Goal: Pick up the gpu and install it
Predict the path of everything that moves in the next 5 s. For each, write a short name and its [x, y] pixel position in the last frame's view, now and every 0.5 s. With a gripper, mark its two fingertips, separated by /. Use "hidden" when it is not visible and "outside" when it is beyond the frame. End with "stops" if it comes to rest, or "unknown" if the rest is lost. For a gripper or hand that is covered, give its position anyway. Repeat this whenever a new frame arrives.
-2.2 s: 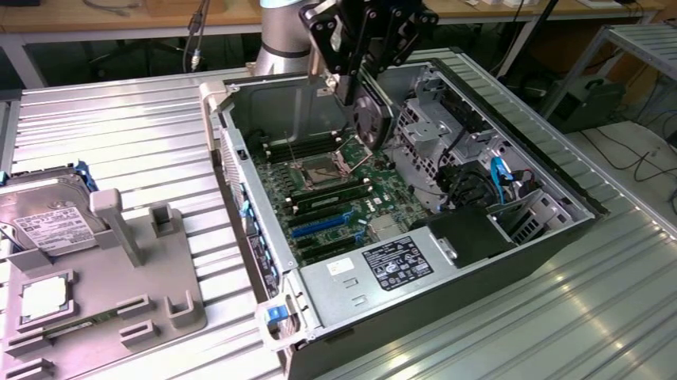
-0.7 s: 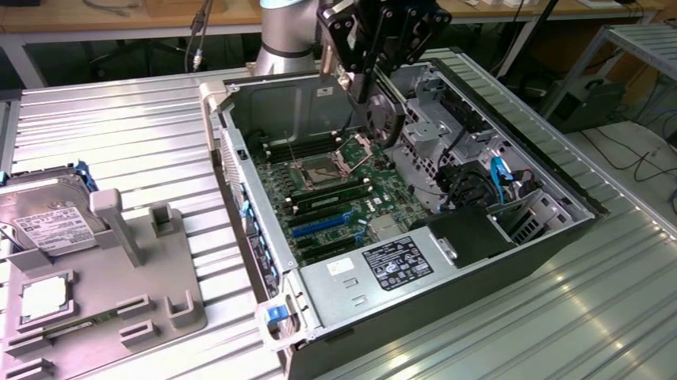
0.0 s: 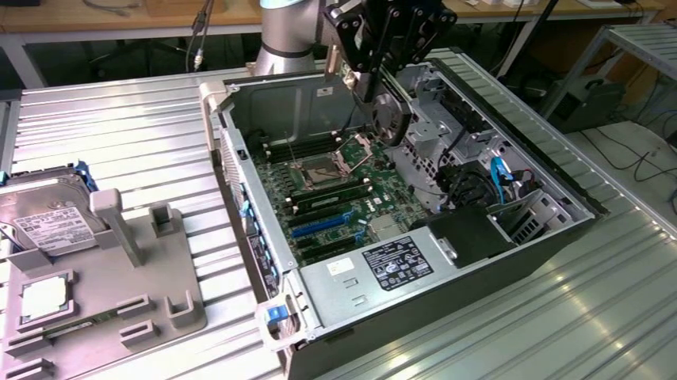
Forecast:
green graphics card with black fan: [370, 95] [374, 94] [378, 94] [382, 93] [385, 92] [387, 91] stops
gripper: [380, 94]/[366, 96] [384, 93]/[370, 96] [388, 93]/[374, 95] [392, 92]/[378, 94] [396, 92]/[382, 94] stops

